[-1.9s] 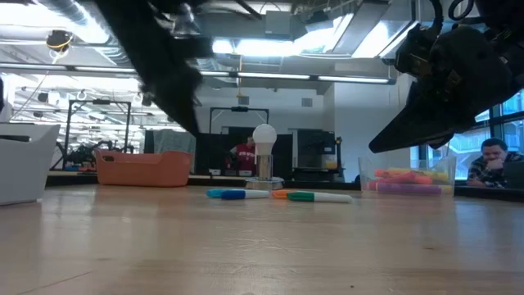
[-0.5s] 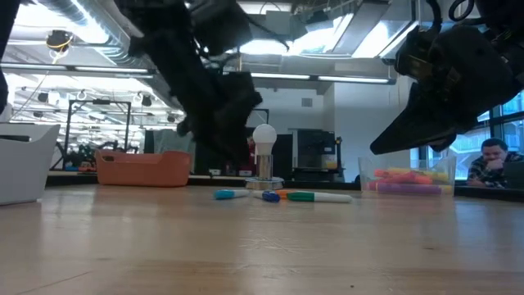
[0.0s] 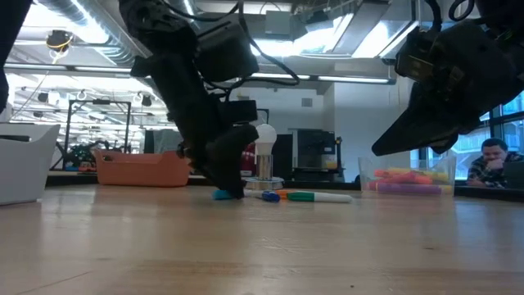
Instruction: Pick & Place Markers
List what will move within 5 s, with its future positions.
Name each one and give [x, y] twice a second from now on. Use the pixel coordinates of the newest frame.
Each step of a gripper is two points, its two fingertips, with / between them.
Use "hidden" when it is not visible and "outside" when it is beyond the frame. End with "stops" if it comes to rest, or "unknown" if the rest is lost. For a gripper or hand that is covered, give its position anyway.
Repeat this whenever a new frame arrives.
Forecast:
light blue capped marker: [233, 194] [148, 149] hidden hidden hidden hidden hidden hidden hidden hidden hidden
dark blue capped marker: [265, 196] [264, 196] [264, 196] [264, 196] [264, 196] [264, 196] [264, 196] [258, 196] [243, 184] [205, 142] hidden
robot's left gripper: [227, 202]/[235, 205] [166, 168]/[167, 169] [47, 81]/[46, 79] outside [81, 95]/[87, 88] [235, 111]/[247, 105] [268, 179]/[281, 174] [253, 201]/[265, 200] [234, 210]/[236, 211] [173, 123]/[173, 122] outside
robot's right gripper: [375, 149]/[375, 150] [378, 152]/[378, 153] [379, 154]/[379, 155] [379, 154]/[379, 155] [376, 152]/[376, 153] [379, 154]/[379, 155] [383, 156]/[383, 157] [383, 155]/[383, 156] [383, 155]/[383, 156] [384, 158]/[384, 159] [378, 154]/[378, 154]

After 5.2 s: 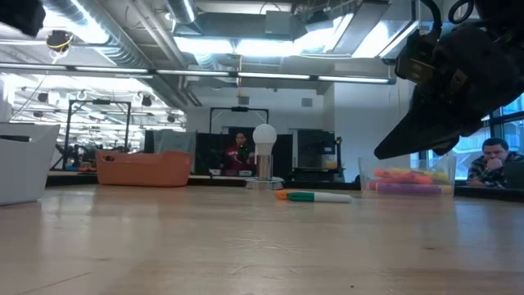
green capped marker: [319, 197] [319, 197] [319, 197] [319, 197] [320, 197] [321, 197] [321, 197] [323, 197] [298, 176] [255, 143] hidden
robot's left gripper: outside [57, 94]/[51, 91] [245, 109]/[248, 108] [295, 163]/[298, 163] [288, 201]/[290, 204] [295, 163]/[297, 163] [307, 161]/[310, 160] [314, 197]/[315, 199] [309, 195]/[309, 197] [199, 106]/[200, 106] outside

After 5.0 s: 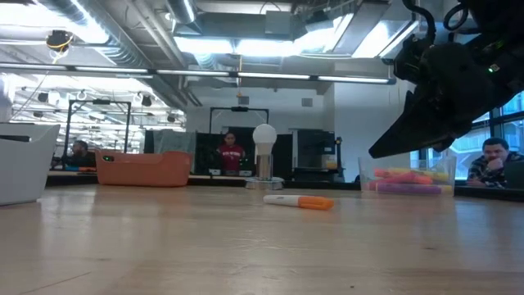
robot's left gripper: outside outside [90, 77]/[92, 75] [203, 62]/[206, 59] [293, 158]/[292, 163] [294, 200]/[293, 202] [311, 162]/[310, 162] [298, 207]/[299, 210] [266, 185]/[266, 186] [60, 88]/[58, 86] outside
robot's right gripper: [372, 153]/[373, 154] [370, 150]/[370, 150] [369, 150]/[369, 150] [367, 148]/[367, 148] [377, 156]/[377, 156] [380, 159]/[379, 160] [380, 159]/[379, 160] [380, 159]/[379, 160] [382, 160]/[382, 161] stops

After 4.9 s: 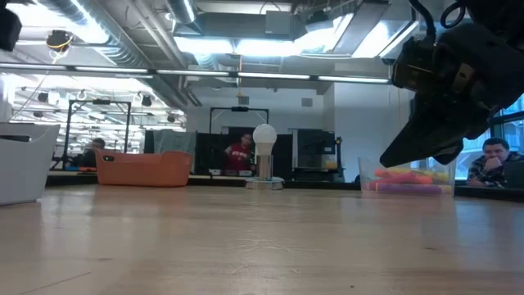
robot's left gripper: outside outside [106, 71]/[107, 63] [174, 99]/[177, 100] [167, 81]/[170, 80] [166, 69]/[167, 67] [160, 71]/[162, 70] [161, 64]/[162, 62] [162, 50]/[161, 47] [157, 75]/[157, 73] [142, 70]/[140, 67]
robot's right gripper: [384, 161]/[384, 162] [378, 157]/[378, 157] [358, 119]/[358, 120] [344, 50]/[343, 51] [356, 28]/[356, 28] [378, 41]/[378, 41] [396, 46]/[396, 47] [407, 60]/[407, 60] [412, 59]/[412, 59] [411, 72]/[411, 72] [410, 88]/[410, 88]

